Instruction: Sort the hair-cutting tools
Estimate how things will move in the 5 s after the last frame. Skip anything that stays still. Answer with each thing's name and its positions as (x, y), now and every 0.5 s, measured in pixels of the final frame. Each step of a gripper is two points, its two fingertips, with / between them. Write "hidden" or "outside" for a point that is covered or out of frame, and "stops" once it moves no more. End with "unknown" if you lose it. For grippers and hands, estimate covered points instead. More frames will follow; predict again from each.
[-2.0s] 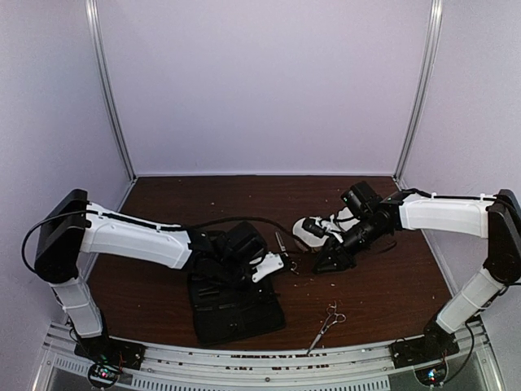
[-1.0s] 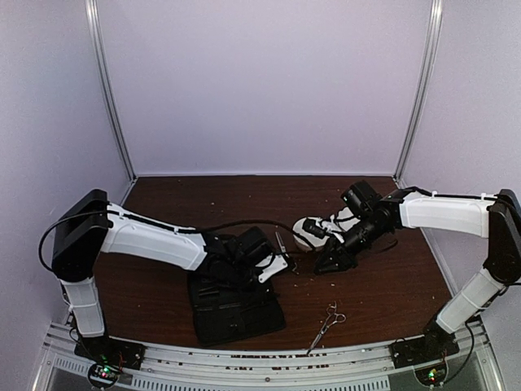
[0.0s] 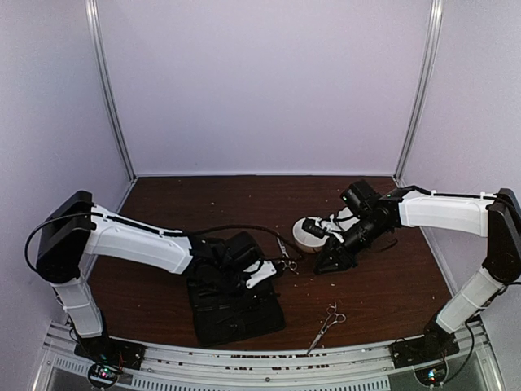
silver cutting scissors: (327, 325) (327, 325) (327, 325) (327, 325) (327, 325) (327, 325) (327, 325) (322, 324) (321, 319) (321, 315) (326, 309)
left gripper: (255, 301)/(248, 302) (251, 303)/(244, 304) (251, 288)/(242, 295) (251, 241)/(236, 261) (240, 216)/(223, 236) (244, 223)/(225, 241) (246, 225)/(225, 242) (246, 227)/(225, 243) (246, 229)/(225, 244) (241, 234)/(221, 248) (225, 246)/(209, 259)
right gripper: (314, 272)/(322, 273) (314, 272)/(322, 273) (315, 270)/(324, 271) (320, 265)/(330, 266) (330, 279)/(343, 279) (334, 321)/(352, 316) (328, 334)/(343, 329) (323, 331)/(334, 329) (323, 322)/(333, 321) (325, 316)/(333, 315) (329, 310)/(338, 309)

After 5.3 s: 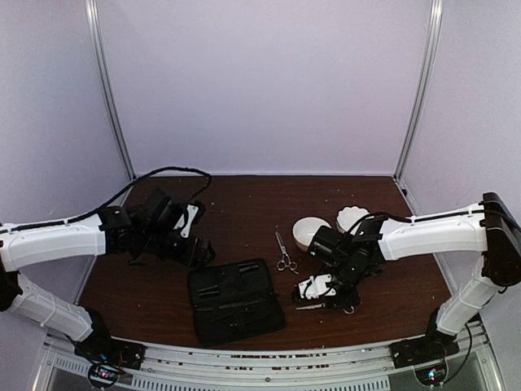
black zip tool case: (235, 301) (235, 301) (239, 301) (257, 303) (270, 307) stops
silver cutting scissors: (329, 305) (327, 300) (325, 296) (317, 277) (311, 279) (302, 284) (291, 290) stops
left gripper: (214, 254)/(201, 267) (193, 277)/(190, 292) (198, 279)/(195, 291) (214, 281)/(211, 288) (226, 284)/(223, 291) stops
right gripper: (331, 306)/(340, 305) (330, 302)/(338, 301) (327, 298)/(336, 297) (320, 281)/(329, 281) (312, 286)/(321, 284) (302, 290)/(311, 288) (291, 295)/(300, 293) (295, 288)/(306, 287) (298, 289)/(309, 288) (299, 293)/(309, 291) (296, 294)/(306, 292)

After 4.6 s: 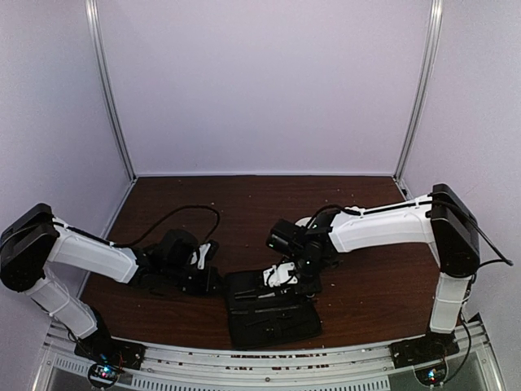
black zip tool case: (272, 308) (272, 308) (272, 308) (272, 308) (272, 308) (272, 308) (272, 309) (273, 309) (273, 310) (275, 311) (281, 317)
silver cutting scissors: (289, 292) (291, 292) (284, 292) (284, 292) (283, 291) (276, 292) (278, 294) (278, 294) (273, 295) (275, 296) (283, 303)
left gripper: (226, 285)/(224, 292) (226, 285)/(224, 292) (226, 285)/(224, 292) (226, 285)/(224, 292) (226, 285)/(224, 292) (226, 285)/(224, 292) (226, 285)/(224, 292) (227, 286)/(225, 292) (227, 286)/(225, 292) (231, 287)/(228, 293) (239, 292)/(236, 298)
right gripper: (299, 293)/(309, 292) (296, 294)/(305, 292) (288, 292)/(297, 291) (290, 292)/(300, 290) (285, 292)/(295, 291) (275, 292)/(285, 290) (291, 281)/(303, 280) (296, 289)/(307, 288) (289, 293)/(299, 291) (298, 287)/(309, 286) (308, 287)/(319, 286)

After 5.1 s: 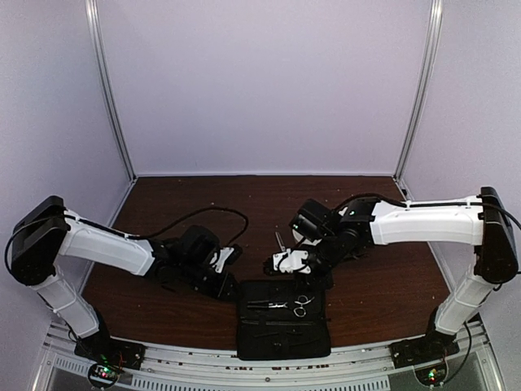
silver thinning scissors: (285, 255) (285, 255) (285, 255) (284, 255) (272, 260) (236, 271) (221, 272) (221, 272) (220, 271) (216, 269) (216, 274)
left gripper: (242, 295)/(239, 301) (255, 261)/(243, 268) (280, 248)/(271, 253) (285, 261)/(276, 266) (270, 266)/(264, 271) (234, 272)/(226, 278) (225, 269)/(215, 276) (233, 266)/(224, 273) (231, 267)/(223, 274) (224, 266)/(218, 271) (223, 267)/(213, 273)
right gripper: (309, 288)/(321, 288) (333, 235)/(347, 240) (347, 223)/(361, 232) (343, 226)/(358, 235) (342, 228)/(357, 237) (341, 232)/(355, 239) stops

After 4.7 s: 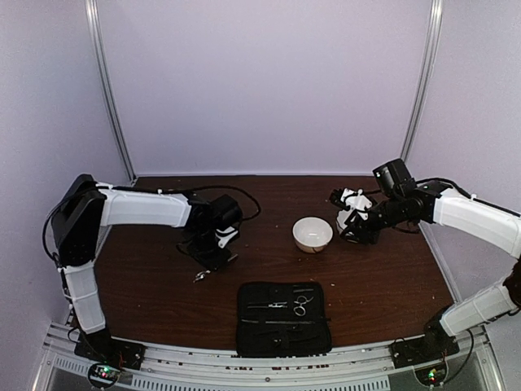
silver thinning scissors: (213, 269) (218, 279) (218, 279) (218, 278) (220, 275) (221, 282) (229, 288) (237, 291) (249, 292) (256, 292) (259, 293)
left gripper: (220, 266)/(213, 270) (226, 268)/(212, 276) (232, 271)/(220, 279) (229, 271)/(222, 278) (230, 271)/(224, 276) (232, 280)/(226, 285) (240, 286)/(235, 291) (248, 289)/(243, 293) (259, 290)/(254, 294) (266, 291)/(260, 295) (264, 291)/(256, 295)

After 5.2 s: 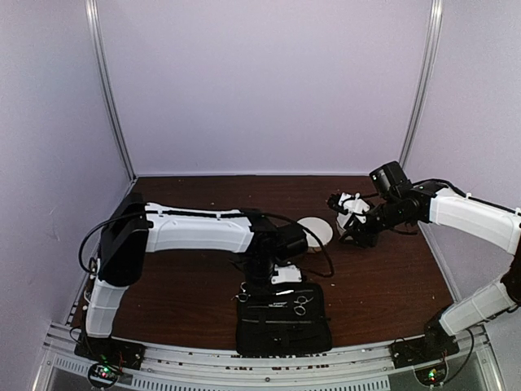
silver thinning scissors: (260, 293) (260, 293) (261, 293) (263, 293) (268, 293) (278, 293) (280, 293) stops
left gripper: (263, 292)/(255, 295) (248, 294)/(239, 296) (240, 295)/(231, 297) (244, 294)/(235, 297) (254, 292)/(246, 294) (265, 290)/(256, 292) (269, 289)/(260, 292) (276, 287)/(268, 290) (258, 282)/(251, 285) (251, 281)/(244, 284) (249, 282)/(243, 285)
right gripper: (339, 239)/(353, 244) (339, 239)/(353, 245) (339, 240)/(353, 245) (339, 240)/(353, 245) (339, 241)/(353, 246) (339, 242)/(353, 247) (339, 242)/(353, 247) (338, 244)/(352, 248) (324, 264)/(337, 265) (314, 277)/(327, 277) (313, 282)/(325, 281)

